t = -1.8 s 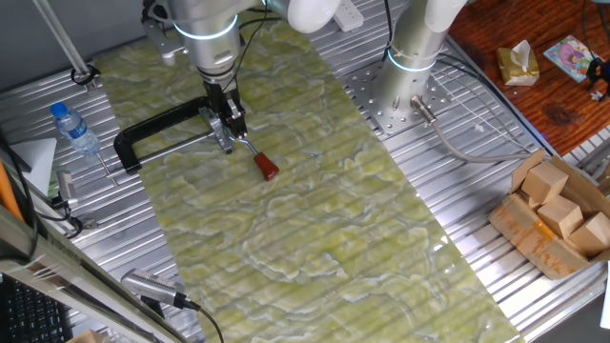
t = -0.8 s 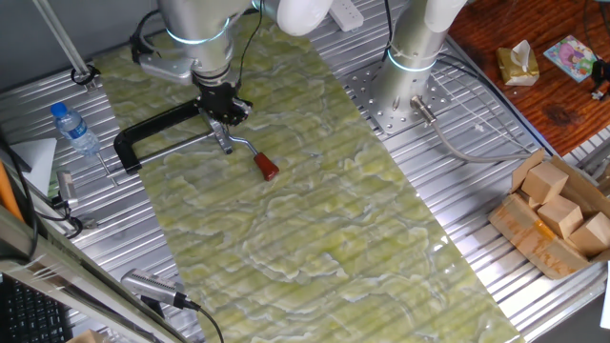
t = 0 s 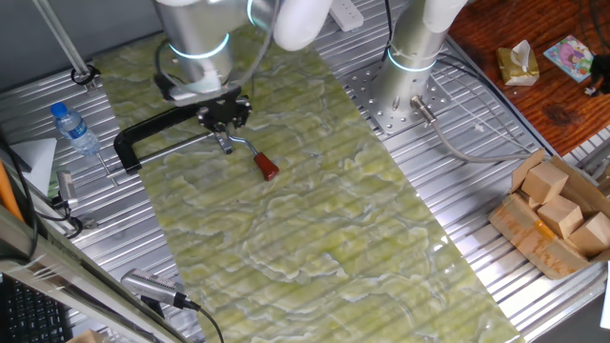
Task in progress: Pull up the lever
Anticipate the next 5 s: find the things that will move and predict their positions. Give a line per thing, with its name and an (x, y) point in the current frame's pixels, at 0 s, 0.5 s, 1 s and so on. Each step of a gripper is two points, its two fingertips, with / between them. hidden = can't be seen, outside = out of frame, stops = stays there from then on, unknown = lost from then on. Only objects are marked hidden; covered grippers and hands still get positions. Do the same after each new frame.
gripper: (242, 134)/(234, 136) (257, 137)/(250, 140) (260, 142)/(254, 146) (264, 143)/(253, 150) (263, 145)/(255, 151) (264, 147)/(254, 153) (266, 149)/(254, 157) (265, 150)/(255, 156) stops

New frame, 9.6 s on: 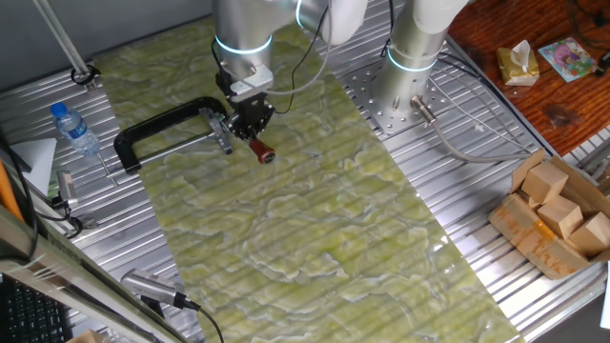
metal lever with red handle: (253, 145) (252, 144) (251, 141) (250, 139) (249, 136) (246, 133) (244, 130) (242, 129) stops
gripper: (258, 141)/(255, 143) (257, 141)/(254, 142) (256, 138)/(253, 139) (255, 136)/(252, 137) (253, 134)/(250, 135) (252, 131)/(248, 132) (250, 127)/(246, 128) (247, 127)/(244, 128) stops

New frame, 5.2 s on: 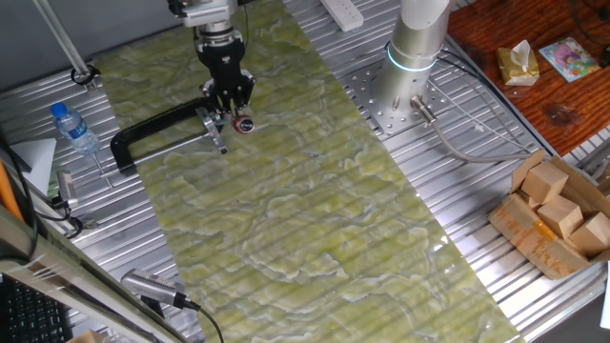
metal lever with red handle: (237, 125) (234, 123) (234, 124) (236, 127) (235, 131) (236, 135) (240, 140) (240, 140) (240, 140) (240, 140) hidden
gripper: (243, 123)/(239, 124) (239, 121)/(236, 122) (240, 122)/(236, 124) (241, 123)/(238, 125) (241, 127)/(238, 128) (242, 131)/(238, 132) (242, 130)/(235, 132) (248, 121)/(240, 124) (249, 122)/(241, 124) (250, 144)/(250, 144) (251, 156)/(251, 156)

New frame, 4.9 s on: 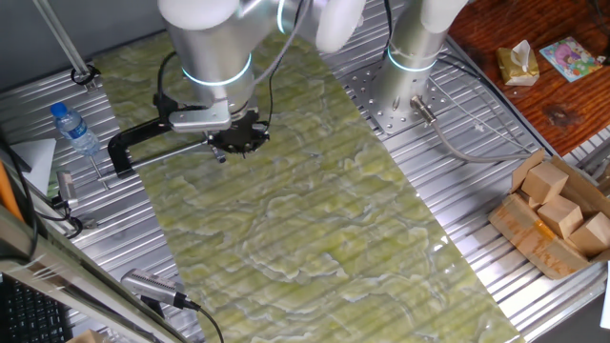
gripper: (249, 155)/(249, 155) (252, 162)/(252, 162) (254, 161)/(254, 161) (255, 162)/(255, 162) (255, 160)/(255, 160) (254, 150)/(254, 150) (253, 150)/(253, 150) (255, 153)/(255, 153) (258, 151)/(258, 151) (258, 149)/(258, 149) (255, 141)/(255, 141)

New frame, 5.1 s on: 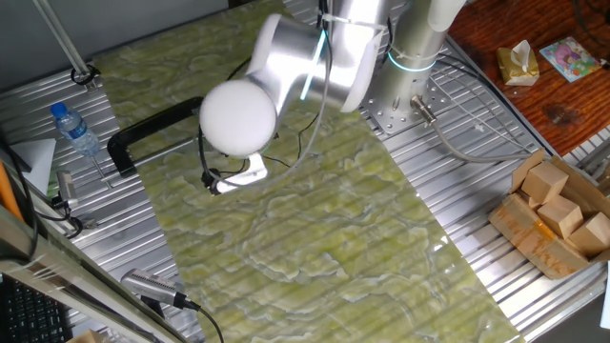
gripper: (256, 141)/(256, 141) (256, 141)/(256, 141) (261, 139)/(261, 139) (259, 137)/(259, 137) (260, 134)/(260, 134) (258, 126)/(258, 126) (253, 120)/(253, 120) (248, 111)/(248, 111) (245, 100)/(245, 100) (239, 88)/(239, 88) (230, 82)/(230, 82)

